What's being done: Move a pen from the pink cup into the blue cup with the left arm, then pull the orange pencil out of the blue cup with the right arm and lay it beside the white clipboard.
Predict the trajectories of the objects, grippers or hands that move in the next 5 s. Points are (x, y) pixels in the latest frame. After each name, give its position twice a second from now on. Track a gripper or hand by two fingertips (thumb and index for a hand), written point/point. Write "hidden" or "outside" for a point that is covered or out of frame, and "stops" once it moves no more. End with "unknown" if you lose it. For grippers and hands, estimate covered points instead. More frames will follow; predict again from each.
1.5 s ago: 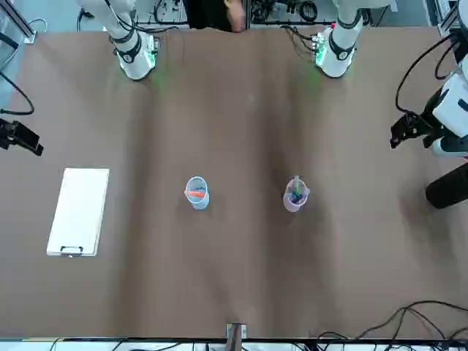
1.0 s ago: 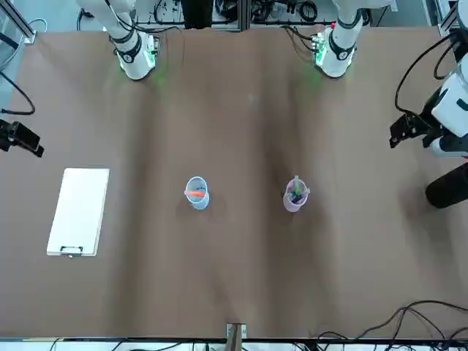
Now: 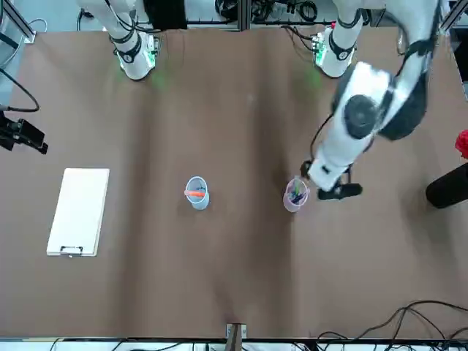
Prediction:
left gripper: (45, 154)/(48, 146) (46, 153)/(49, 145) (46, 153)/(49, 145) (45, 153)/(48, 145) (44, 153)/(47, 145) (43, 154)/(46, 146) (42, 155)/(45, 147) (40, 153)/(43, 145) (39, 150)/(42, 142) stops
right gripper: (305, 180)/(303, 171) (302, 186)/(304, 179) (298, 192)/(305, 187) (296, 196)/(306, 192) (296, 197)/(306, 192) (297, 197)/(305, 193) (298, 197)/(305, 193) (298, 197)/(304, 194) stops

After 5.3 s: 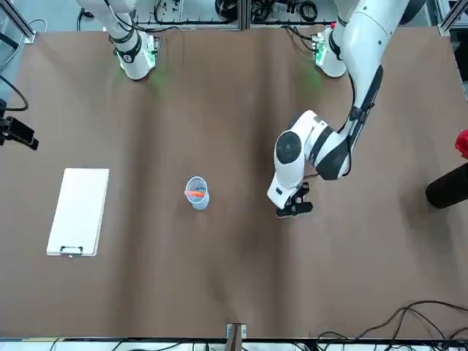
blue pen: hidden hidden (265, 162) (242, 159) (211, 157) (206, 169) (200, 181) (201, 186) (201, 191) stops
left gripper: (36, 150)/(39, 142) (36, 150)/(39, 142) (36, 150)/(39, 142) (36, 151)/(38, 143) (35, 152)/(38, 144) (35, 152)/(38, 144) (34, 152)/(37, 144) (34, 152)/(37, 144) (37, 151)/(40, 143) (60, 153)/(63, 145) (117, 179)/(118, 172)
right gripper: (300, 198)/(303, 197) (285, 184)/(288, 183) (269, 170)/(273, 169) (241, 160)/(245, 159) (211, 156)/(215, 156) (206, 167)/(210, 166) (200, 177)/(205, 176) (196, 178)/(210, 175) (196, 181)/(219, 175) (222, 192)/(246, 183) (270, 198)/(292, 195)

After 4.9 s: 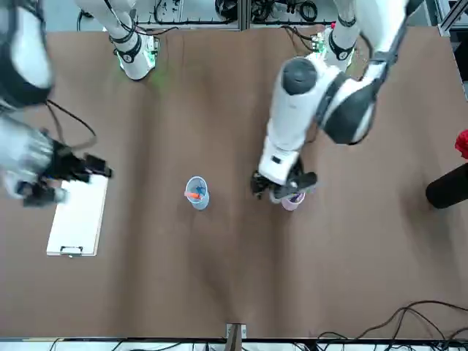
orange pencil: (193, 195) (193, 195) (193, 195) (193, 195) (193, 195) (193, 195) (193, 195) (193, 195) (193, 195) (192, 195) (178, 187)
left gripper: (110, 177)/(112, 170) (144, 185)/(145, 177) (178, 193)/(178, 184) (191, 193)/(190, 183) (193, 191)/(192, 181) (193, 192)/(191, 182) (192, 193)/(191, 186) (191, 195)/(190, 191) (191, 196)/(190, 192) (189, 195)/(188, 191) (171, 188)/(171, 183)
right gripper: (260, 200)/(284, 197) (311, 192)/(323, 186) (363, 184)/(362, 175) (390, 151)/(387, 143) (391, 140)/(389, 132) stops
human hand: outside outside outside outside outside outside outside (13, 27)/(11, 31) (39, 18)/(35, 23) outside outside

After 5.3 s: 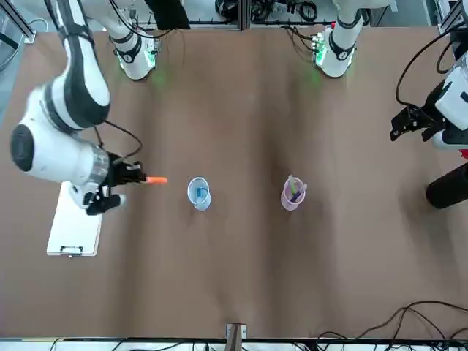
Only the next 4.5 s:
orange pencil: (153, 180) (124, 176) (124, 185) (125, 195) (126, 204) (127, 210) stops
left gripper: (146, 181)/(146, 176) (121, 178)/(120, 174) (121, 190)/(119, 187) (125, 203)/(122, 199) (128, 215)/(124, 211) (120, 223)/(116, 217) (94, 223)/(91, 214) (59, 202)/(61, 194) (47, 152)/(49, 144) (44, 135)/(47, 127)

